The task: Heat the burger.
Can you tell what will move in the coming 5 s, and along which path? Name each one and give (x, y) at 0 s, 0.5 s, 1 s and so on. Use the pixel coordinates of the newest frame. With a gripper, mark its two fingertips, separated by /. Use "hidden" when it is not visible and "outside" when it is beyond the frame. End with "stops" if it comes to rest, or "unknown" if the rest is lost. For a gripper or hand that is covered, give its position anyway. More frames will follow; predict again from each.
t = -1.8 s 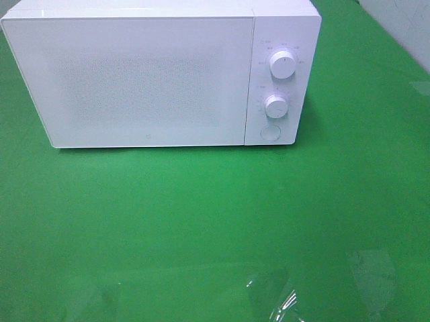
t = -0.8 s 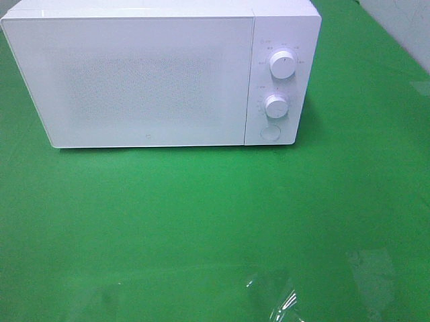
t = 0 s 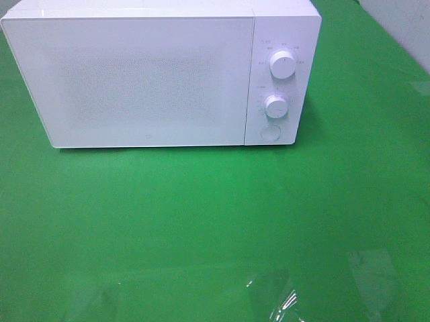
black robot gripper: outside outside outside outside (368, 94)/(375, 93) (320, 112)/(326, 112) (275, 120)/(281, 120) (269, 116)/(275, 116) (280, 118)/(284, 122) (277, 121)/(278, 127) (275, 128)/(275, 134)

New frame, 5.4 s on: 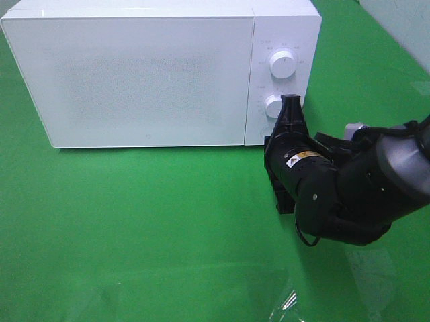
white microwave door: (136, 82) (136, 82) (136, 82) (136, 82) (136, 82) (136, 82) (136, 83) (126, 105) (97, 138) (77, 153) (75, 154)

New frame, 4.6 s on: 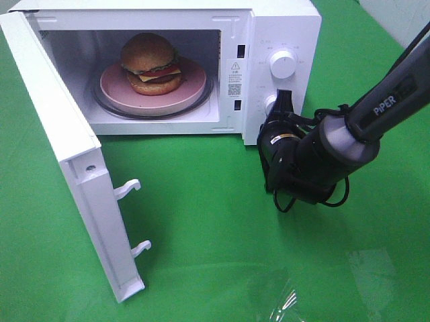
black robot gripper: (269, 129)/(270, 134) (268, 133)/(269, 138) (257, 137)/(259, 142) (254, 157)/(257, 163) (250, 177)/(255, 183) (248, 192)/(253, 199) (253, 187)/(257, 193) (258, 182)/(260, 188) (266, 170)/(267, 177) (255, 134)/(260, 164) (220, 98)/(228, 156)

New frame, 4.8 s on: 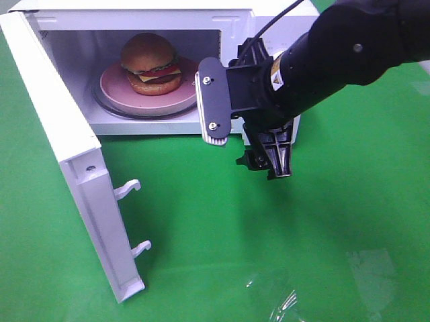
pink plate: (153, 86) (153, 86) (153, 86) (153, 86) (153, 86) (153, 86) (156, 86) (167, 86) (166, 90) (165, 94) (161, 93)
burger: (151, 64) (151, 64) (151, 64) (151, 64) (151, 64) (151, 64) (155, 64) (171, 64) (168, 67) (165, 70) (159, 66)
black robot gripper: (229, 101)/(237, 162) (206, 94)/(214, 147) (183, 87)/(190, 133) (168, 86)/(174, 126) (161, 91)/(163, 126) (155, 97)/(155, 131) (155, 100)/(155, 120) (157, 103)/(157, 113) (162, 106)/(163, 116) (168, 109)/(170, 119) (175, 105)/(179, 115)

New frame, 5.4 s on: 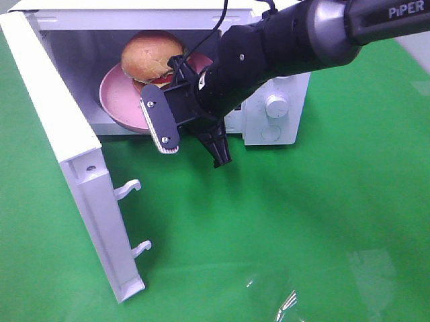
pink plate: (159, 93) (166, 105) (188, 118) (219, 136) (253, 157) (308, 159) (365, 154) (412, 153) (429, 163) (429, 185) (429, 212)
burger: (157, 66) (161, 77) (182, 86) (214, 101) (250, 119) (306, 120) (373, 117) (429, 118) hidden hidden hidden
black robot gripper: (179, 105)/(183, 115) (193, 118)/(197, 128) (217, 132)/(221, 142) (251, 152)/(255, 163) (289, 176)/(293, 187) (347, 180)/(351, 191) (399, 174)/(402, 186) (429, 173)/(429, 184) (427, 183)/(426, 193) (415, 200)/(410, 210) (409, 219)/(404, 229)

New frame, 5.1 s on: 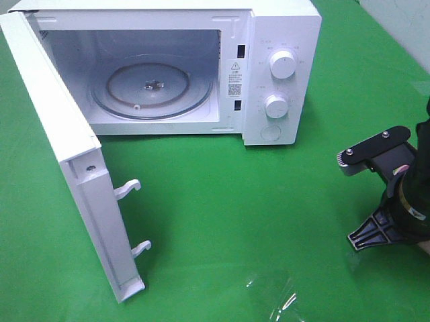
black robot gripper: (407, 223)/(402, 233) (405, 228)/(399, 237) (414, 219)/(387, 240) (413, 194)/(384, 216) (429, 186)/(401, 212) outside outside outside outside outside outside

